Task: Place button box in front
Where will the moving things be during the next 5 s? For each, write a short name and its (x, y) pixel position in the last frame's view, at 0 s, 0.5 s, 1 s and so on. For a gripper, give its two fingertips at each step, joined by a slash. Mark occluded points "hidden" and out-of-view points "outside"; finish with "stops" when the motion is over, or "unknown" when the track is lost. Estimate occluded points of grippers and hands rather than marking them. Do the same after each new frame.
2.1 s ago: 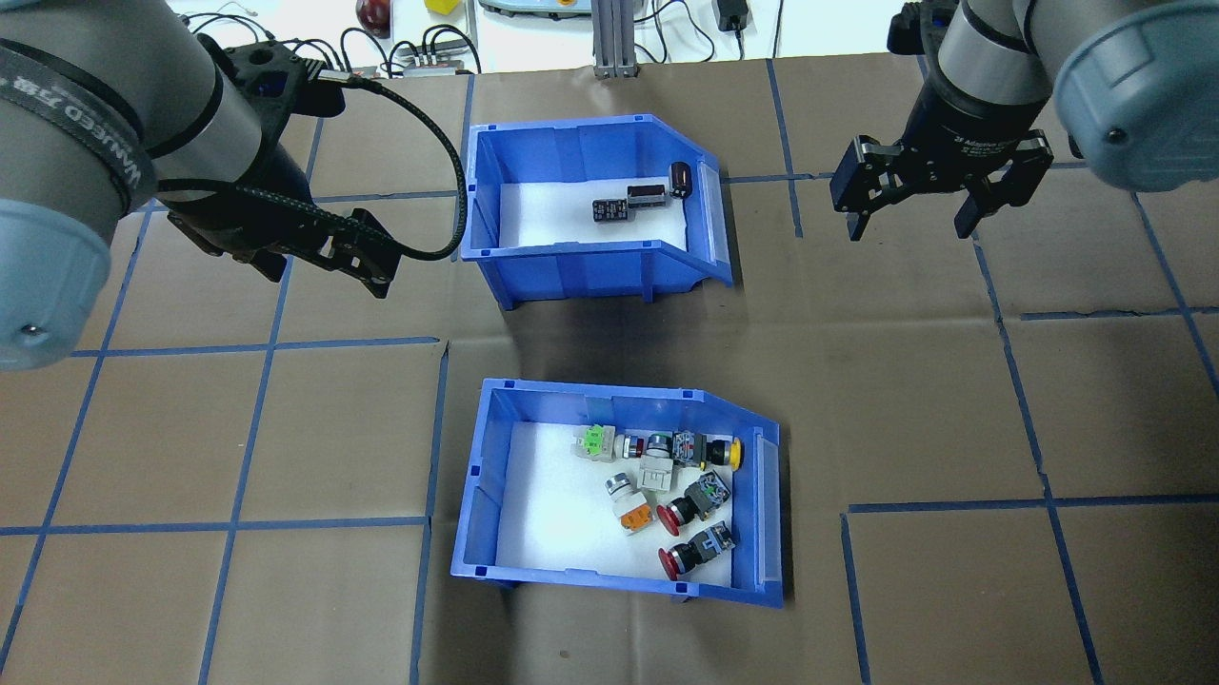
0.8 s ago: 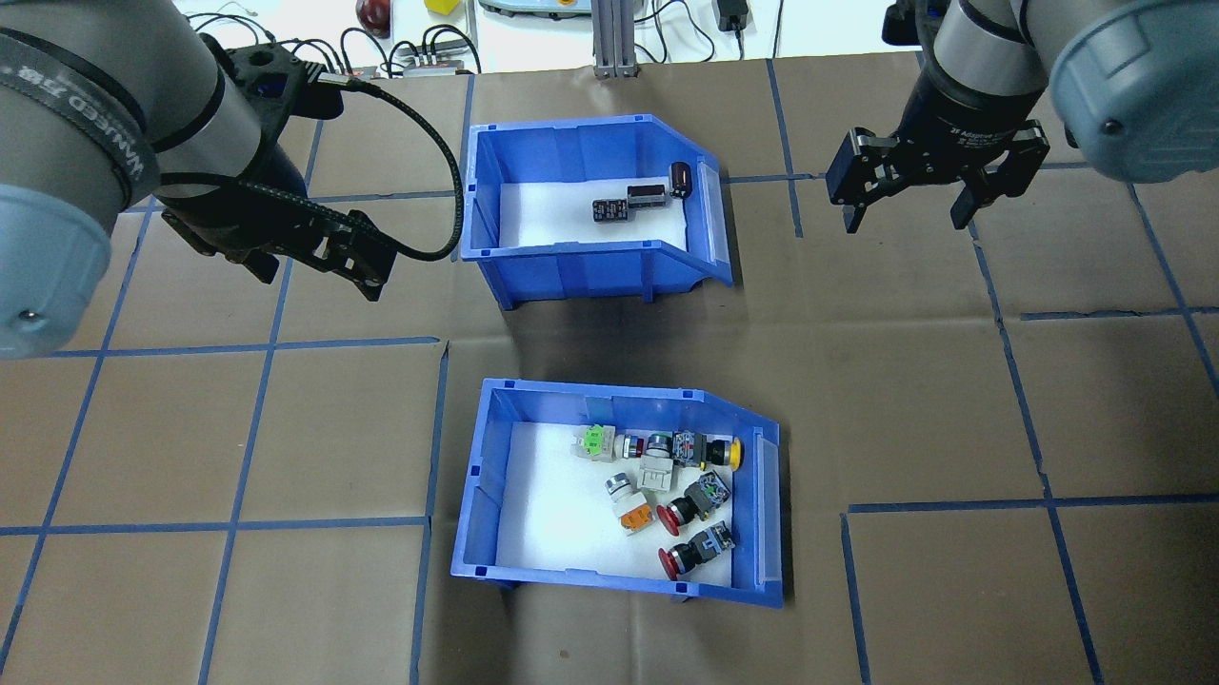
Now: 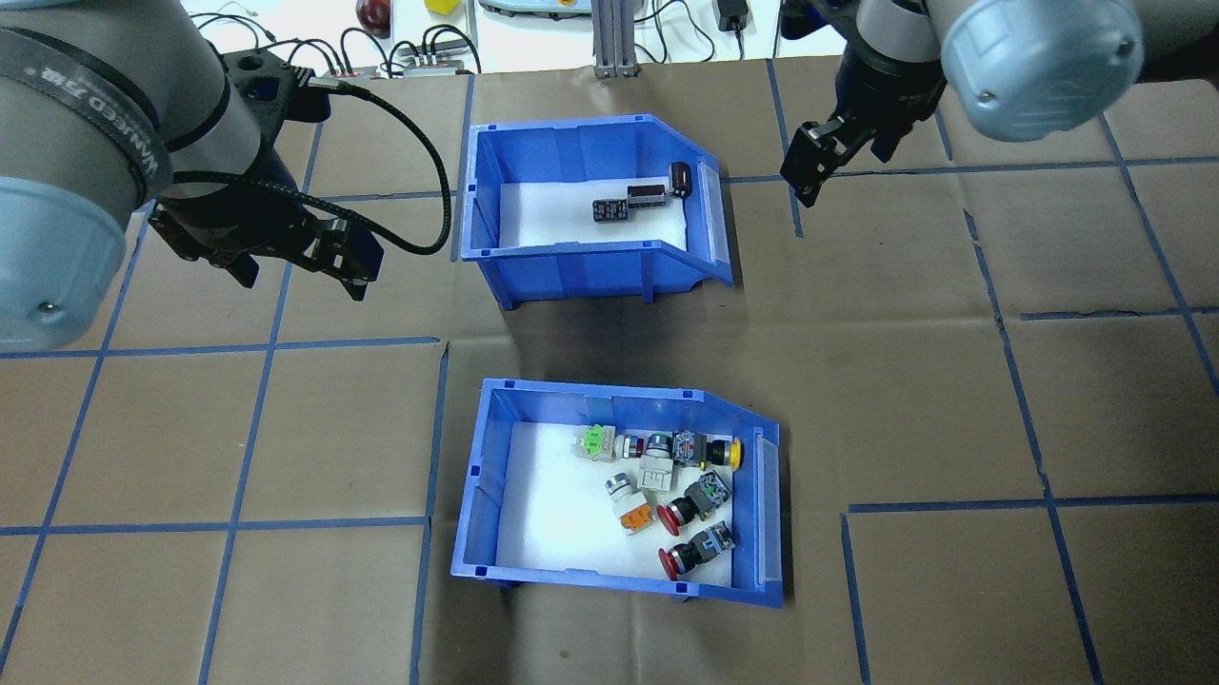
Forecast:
blue bin with push buttons: (619, 491) (619, 491) (619, 491) (619, 491) (619, 491) (619, 491) (621, 488) (635, 467) (587, 388) (509, 286) (533, 190)
blue bin with black capacitors: (594, 209) (594, 209) (594, 209) (594, 209) (594, 209) (594, 209) (597, 203) (619, 160) (751, 95) (901, 83) (963, 153)
robot's left gripper: (258, 278)/(358, 291) (291, 353)/(383, 303) (401, 444)/(449, 357) (506, 544)/(521, 451) (541, 607)/(548, 514) (570, 609)/(576, 540) (580, 591)/(580, 590) (601, 560)/(601, 560) (545, 485)/(545, 485) (461, 374)/(461, 374) (497, 265)/(497, 265)
robot's right gripper: (804, 200)/(876, 160) (692, 187)/(731, 127) (609, 199)/(622, 133) (566, 245)/(566, 182) (569, 281)/(568, 225) (575, 283)/(575, 267) (569, 262)/(569, 255) (596, 212)/(596, 207) (729, 140)/(728, 134) (898, 126)/(896, 120) (975, 203)/(973, 197)

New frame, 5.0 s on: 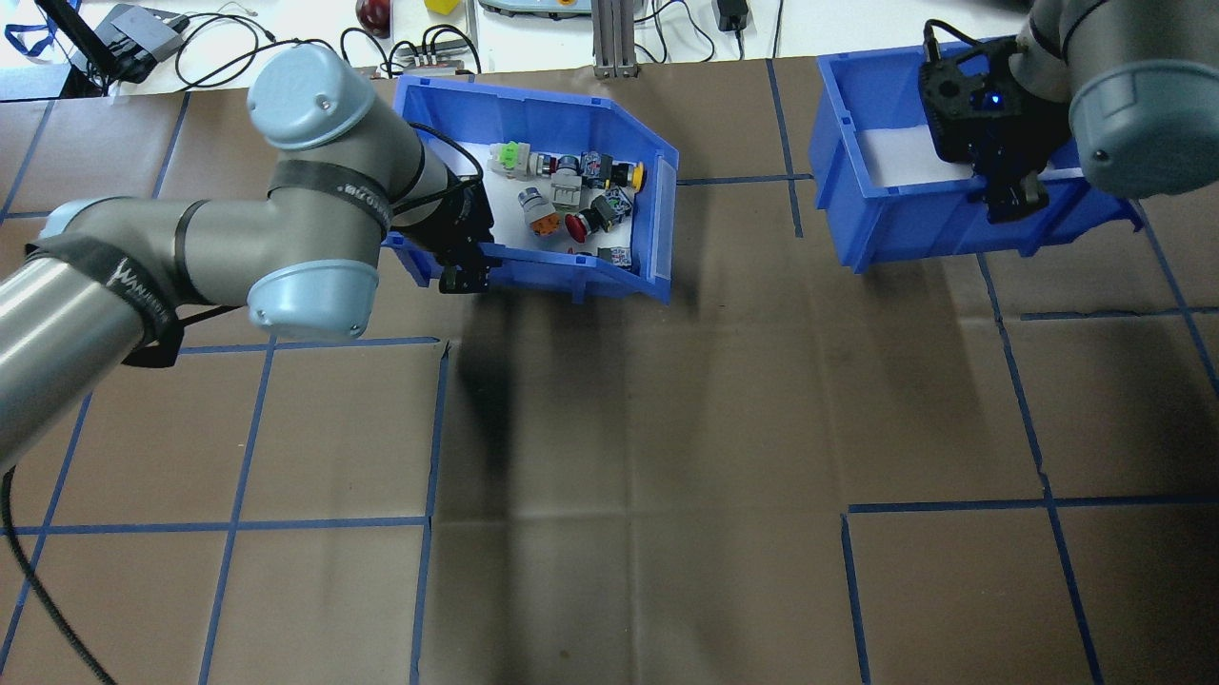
blue bin with push buttons: (533, 188) (592, 169) (622, 176) (646, 184) (643, 193) (636, 202) stops
blue bin with black capacitors: (964, 154) (979, 203) (984, 214) (985, 215) (981, 231) (977, 253) (971, 275) (958, 315) (910, 345) (809, 371) (710, 399)
robot's left gripper: (499, 264)/(499, 264) (572, 230)/(572, 230) (602, 237)/(602, 237) (620, 249)/(620, 248) (615, 262)/(616, 243) (607, 276)/(609, 213) (566, 272)/(577, 204) (371, 273)/(444, 208) (255, 265)/(362, 268) (260, 301)/(361, 320) (248, 300)/(346, 315)
robot's right gripper: (975, 205)/(973, 199) (992, 264)/(990, 258) (1002, 273)/(1000, 267) (1002, 273)/(999, 266) (995, 291)/(993, 284) (990, 316)/(988, 309) (985, 338)/(983, 330) (961, 390)/(959, 382) (907, 423)/(905, 413) (797, 452)/(795, 440) (686, 493)/(684, 481)

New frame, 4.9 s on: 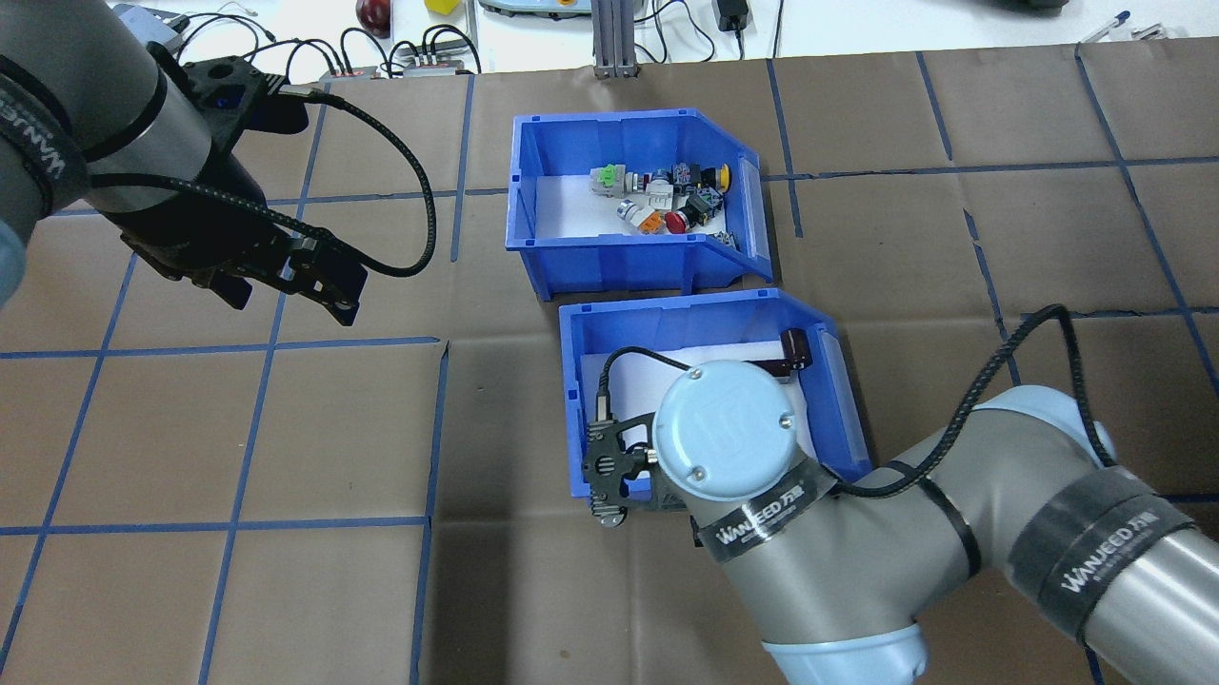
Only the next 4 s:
robot's right gripper: (704, 484)/(703, 472) (674, 500)/(672, 487) (675, 491)/(674, 472) (670, 528)/(668, 442) (677, 521)/(678, 434) (717, 452)/(731, 364) (795, 368)/(842, 293) (849, 311)/(936, 268) (858, 241)/(963, 233)

